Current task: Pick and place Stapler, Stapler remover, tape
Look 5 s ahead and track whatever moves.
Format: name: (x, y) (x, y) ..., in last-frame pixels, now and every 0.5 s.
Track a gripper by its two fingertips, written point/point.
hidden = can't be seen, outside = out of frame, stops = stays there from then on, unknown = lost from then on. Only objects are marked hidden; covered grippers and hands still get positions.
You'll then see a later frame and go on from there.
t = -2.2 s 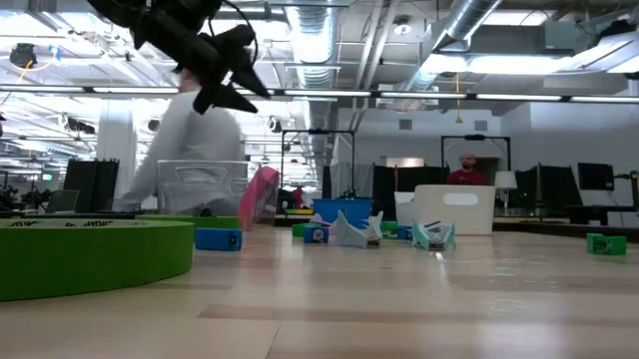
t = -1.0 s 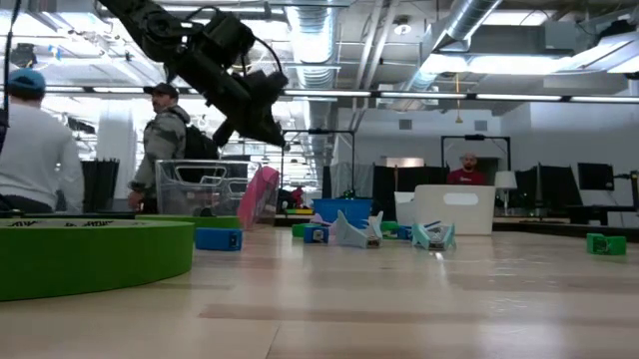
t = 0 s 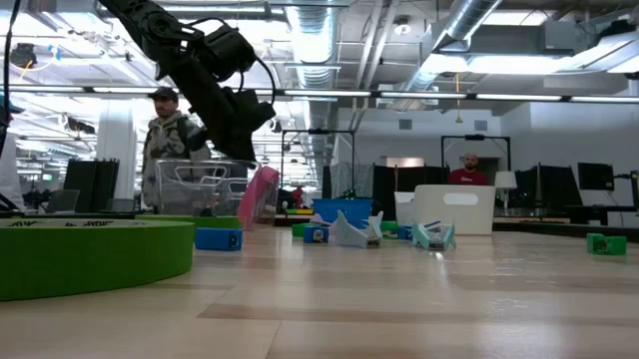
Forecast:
pink stapler: (258, 197) (258, 197) (258, 197) (254, 199) (243, 210) (235, 219) stops
robot's left gripper: (256, 167)/(256, 167) (273, 131)/(273, 131) (282, 160)/(282, 160) (271, 173)/(271, 173) (257, 173)/(257, 173) (269, 124)/(269, 124) (274, 76)/(274, 76) (213, 94)/(213, 93) (181, 132)/(166, 118) (170, 194)/(148, 190) (174, 218)/(155, 220)

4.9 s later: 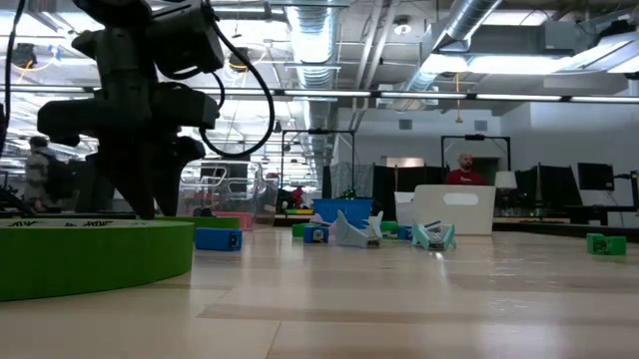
green tape roll: (188, 226) (192, 226) (192, 226) (191, 226) (187, 224) (198, 182) (213, 139) (237, 112) (249, 108) (233, 120) (233, 150)
robot's left gripper: (172, 219)/(152, 221) (183, 209)/(166, 212) (174, 233)/(154, 238) (173, 227)/(162, 229) (172, 222)/(163, 224) (185, 180)/(176, 179) (199, 123)/(191, 118) (240, 84)/(236, 80) (247, 104)/(246, 103) (237, 117)/(238, 118) (225, 135)/(227, 135)

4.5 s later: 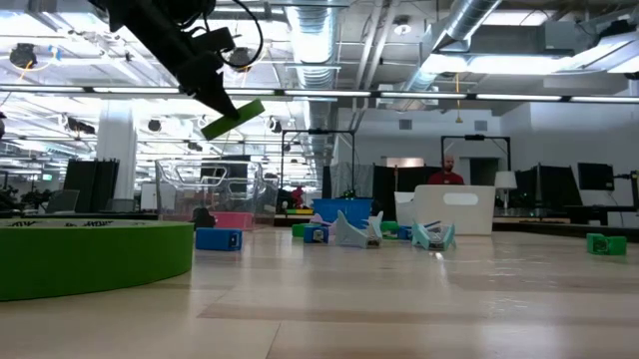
green tape roll: (233, 120) (233, 150) (234, 179) (230, 191) (222, 191) (214, 191) stops
robot's left gripper: (237, 117)/(238, 118) (225, 135)/(227, 135) (225, 135)/(227, 135) (224, 135)/(227, 135) (231, 128)/(232, 127) (238, 102)/(228, 93) (219, 73)/(200, 53) (190, 38)/(165, 7) (148, 76)/(125, 31) (123, 130)/(112, 91) (129, 146)/(124, 113)

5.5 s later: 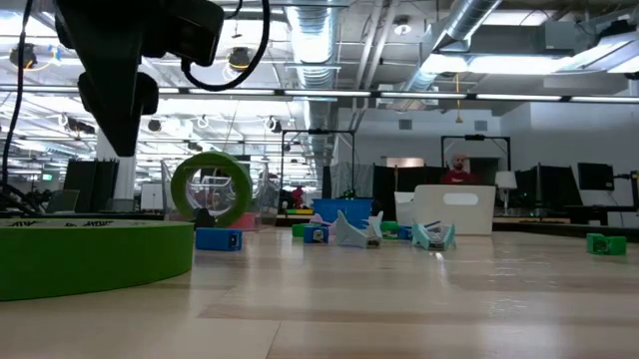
green tape roll: (88, 259) (88, 259) (88, 259) (88, 259) (88, 259) (88, 259) (88, 259) (88, 259) (88, 259) (83, 259) (83, 215)
robot's left gripper: (123, 154)/(116, 114) (91, 205)/(77, 189) (84, 220)/(65, 209) (76, 228)/(54, 222) (73, 231)/(54, 227) (80, 209)/(73, 194) (84, 158)/(86, 124) (71, 214)/(73, 200) (55, 241)/(41, 239) (56, 238)/(46, 235) (59, 234)/(55, 232)

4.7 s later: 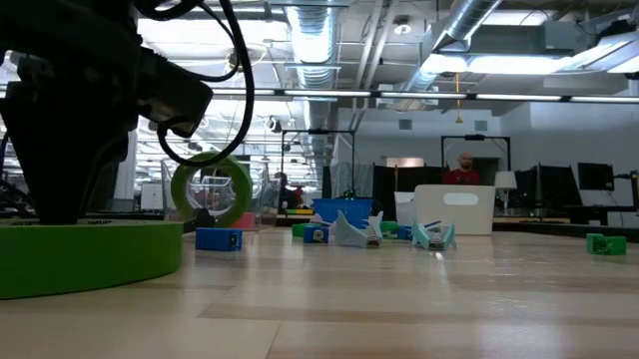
green tape roll: (80, 258) (86, 185) (199, 62) (247, 85) (241, 104) (235, 126) (229, 152) (223, 177) (220, 192) stops
robot's left gripper: (57, 238)/(50, 235) (78, 206)/(76, 201) (197, 100)/(201, 91) (240, 112)/(245, 108) (228, 114)/(233, 113) (213, 116)/(219, 116) (210, 116)/(221, 116) (211, 117)/(225, 117) (233, 107)/(243, 102) (238, 80)/(244, 66) (221, 54)/(216, 28)

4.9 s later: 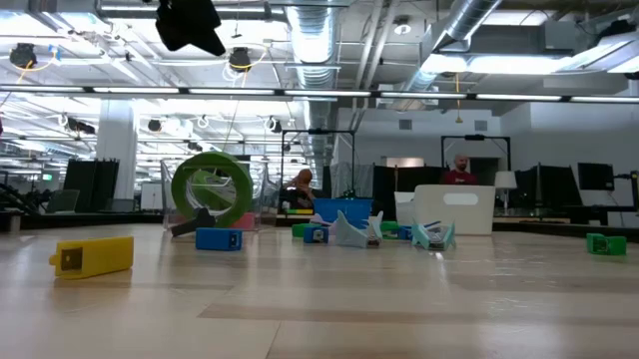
small blue stapler: (219, 239) (219, 239) (219, 239) (219, 239) (218, 239) (216, 239) (217, 239) (220, 239) (230, 223) (269, 138) (313, 102)
robot's left gripper: (223, 52)/(218, 27) (225, 82)/(205, 67) (252, 151)/(215, 149) (262, 168)/(217, 164) (264, 190)/(213, 192) (253, 236)/(200, 244) (241, 238)/(208, 242) (234, 239)/(215, 241) (235, 233)/(218, 234) (278, 133)/(267, 132) (322, 99)/(320, 98)

